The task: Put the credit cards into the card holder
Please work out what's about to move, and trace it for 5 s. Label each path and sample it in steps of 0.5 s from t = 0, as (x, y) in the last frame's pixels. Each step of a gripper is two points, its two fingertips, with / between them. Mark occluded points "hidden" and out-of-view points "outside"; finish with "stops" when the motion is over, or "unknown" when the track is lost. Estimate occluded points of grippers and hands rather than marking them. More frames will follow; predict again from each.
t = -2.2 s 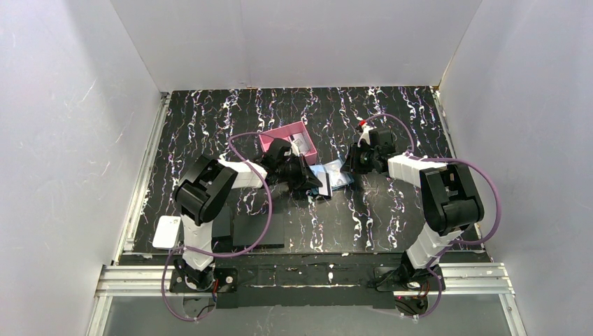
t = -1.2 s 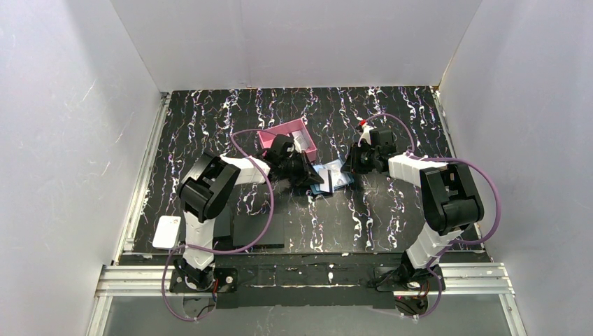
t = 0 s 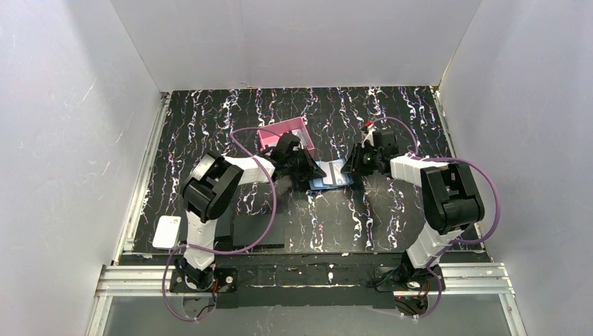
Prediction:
white credit card with black stripe: (328, 174) (329, 173) (335, 172) (337, 172) (340, 171) (341, 171) (340, 172) (338, 172) (338, 172) (336, 171) (334, 170)
robot's left gripper: (325, 174)/(326, 174) (324, 174)/(330, 172) (329, 175)/(338, 174) (329, 175)/(343, 175) (334, 175)/(346, 177) (330, 178)/(343, 179) (315, 175)/(329, 175) (320, 180)/(326, 180) (322, 184)/(324, 184) stops
robot's right gripper: (341, 171)/(346, 171) (343, 176)/(348, 177) (345, 175)/(350, 177) (349, 173)/(355, 175) (347, 168)/(353, 170) (345, 170)/(354, 172) (346, 168)/(359, 170) (348, 174)/(360, 180) (347, 175)/(355, 180) (344, 172)/(349, 176) (333, 170)/(339, 172)

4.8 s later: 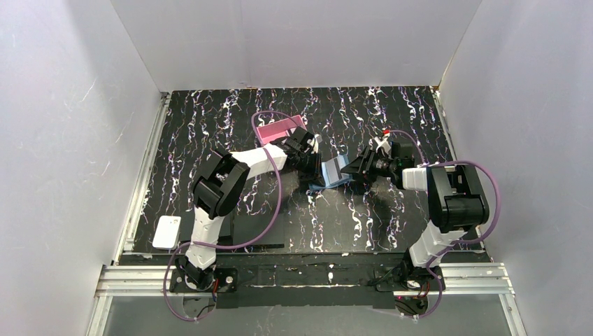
blue card holder: (331, 174) (324, 174) (319, 174) (317, 174) (317, 174) (316, 175) (315, 177) (313, 182) (310, 187) stops
robot's left gripper: (323, 185)/(325, 185) (320, 189)/(325, 188) (292, 189)/(301, 188) (290, 187)/(298, 185) (291, 183)/(299, 181) (290, 182)/(298, 179) (288, 181)/(297, 179) (303, 161)/(309, 158) (313, 177)/(315, 177) (305, 182)/(307, 182) (307, 186)/(308, 186)
robot's right gripper: (342, 169)/(346, 174) (329, 171)/(335, 172) (315, 177)/(324, 175) (309, 176)/(318, 176) (309, 169)/(317, 169) (302, 169)/(308, 169) (304, 171)/(304, 171) (310, 193)/(310, 193) (315, 198)/(315, 198) (315, 198)/(315, 198) (314, 193)/(314, 193)

